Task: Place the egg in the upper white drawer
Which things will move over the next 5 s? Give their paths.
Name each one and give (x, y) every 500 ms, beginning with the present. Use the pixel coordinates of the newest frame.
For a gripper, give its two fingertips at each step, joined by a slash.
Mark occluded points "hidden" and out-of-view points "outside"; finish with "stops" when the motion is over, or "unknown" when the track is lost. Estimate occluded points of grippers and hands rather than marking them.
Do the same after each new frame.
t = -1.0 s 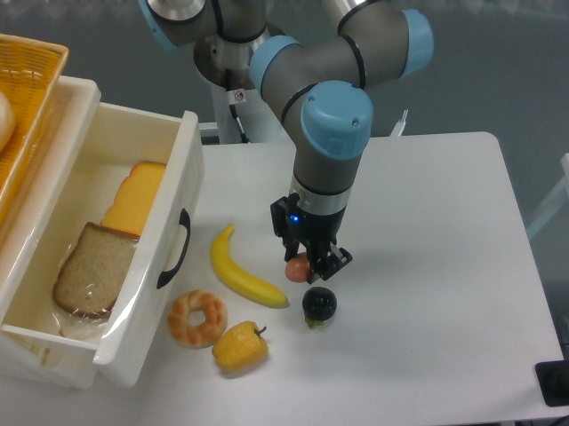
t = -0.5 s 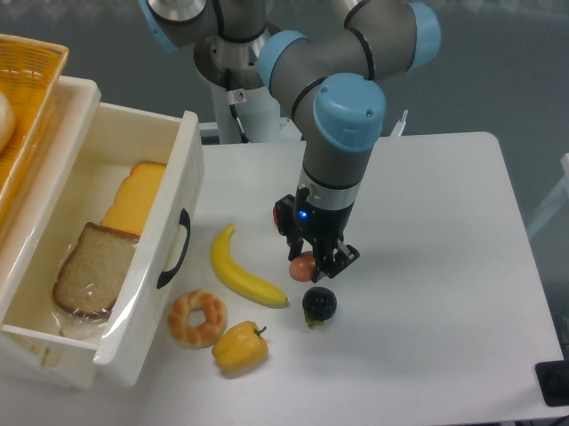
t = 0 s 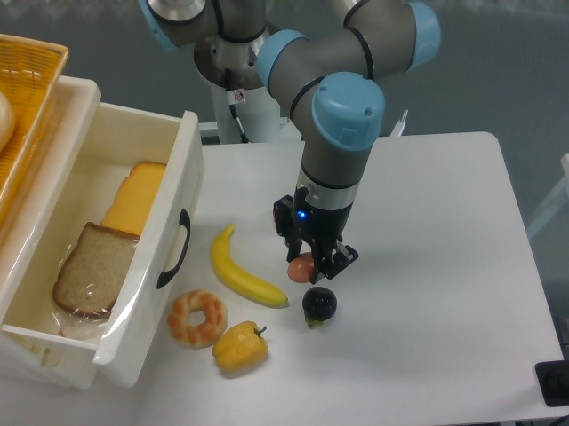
brown egg: (302, 268) (304, 267) (268, 243) (210, 219) (151, 204) (122, 201) (107, 201) (104, 205) (101, 209) (101, 210) (122, 209)
gripper: (309, 273)/(300, 265) (312, 272)/(303, 264) (288, 249)/(277, 242) (222, 225)/(211, 218) (151, 206)/(142, 198) (116, 204)/(110, 195) (117, 208)/(113, 198) (113, 212)/(109, 201) (109, 215)/(106, 203) (110, 219)/(106, 204) (113, 225)/(105, 194)

